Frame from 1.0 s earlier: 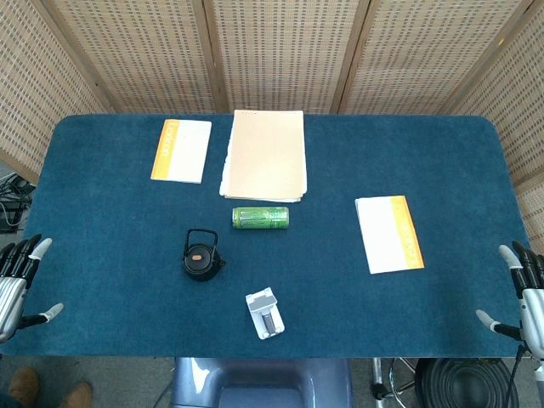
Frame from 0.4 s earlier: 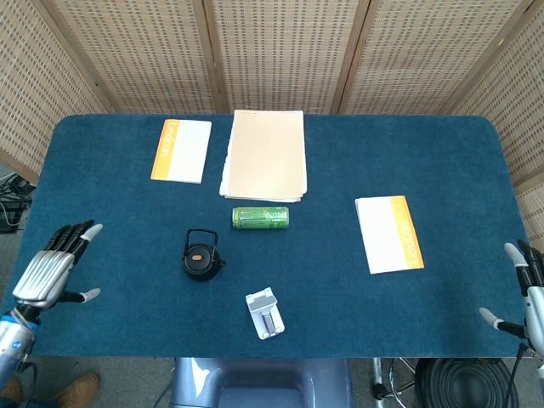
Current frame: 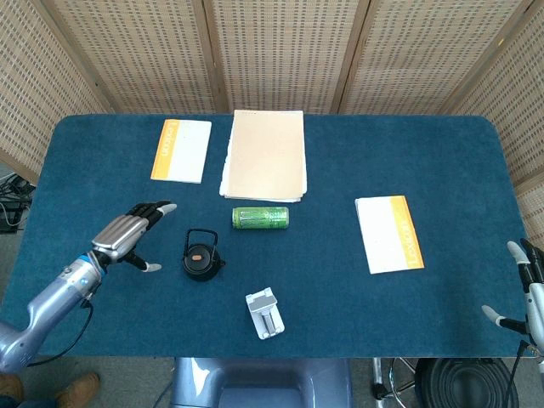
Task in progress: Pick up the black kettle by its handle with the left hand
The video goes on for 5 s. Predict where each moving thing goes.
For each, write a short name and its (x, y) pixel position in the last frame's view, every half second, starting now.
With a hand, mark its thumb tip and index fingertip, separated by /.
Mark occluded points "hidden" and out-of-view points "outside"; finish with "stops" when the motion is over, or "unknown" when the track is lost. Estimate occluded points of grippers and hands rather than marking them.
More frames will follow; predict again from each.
black kettle: (202, 258) (202, 258) (202, 258) (202, 263) (201, 266) (201, 269) stops
left robot hand: (160, 267)/(175, 206) (188, 266)/(203, 209) (200, 271)/(214, 215) (199, 273)/(213, 217) (187, 291)/(210, 232) (170, 315)/(199, 265) (175, 322)/(201, 281) (177, 326)/(203, 285) (177, 327)/(203, 286) (177, 326)/(201, 286) (173, 327)/(198, 289)

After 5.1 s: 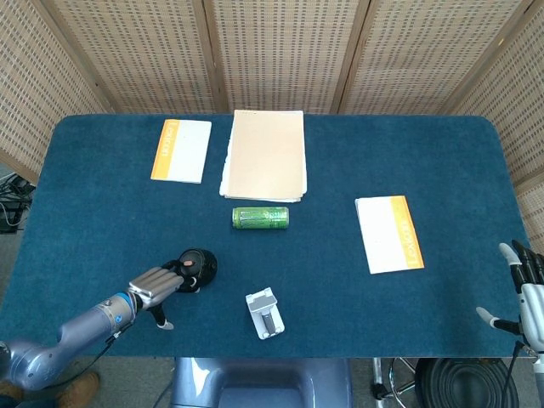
black kettle: (196, 269) (198, 271) (197, 271) (198, 271) (195, 277) (170, 285) (156, 272) (154, 271) (150, 273) (142, 278) (142, 274)
left robot hand: (173, 327)/(197, 290) (175, 324)/(194, 285) (172, 326)/(192, 289) (173, 329)/(190, 290) (175, 322)/(174, 301) (170, 301)/(158, 287) (166, 287)/(138, 277) (158, 265)/(137, 276) (156, 258)/(137, 272) (158, 255)/(140, 269) (159, 256)/(142, 269)

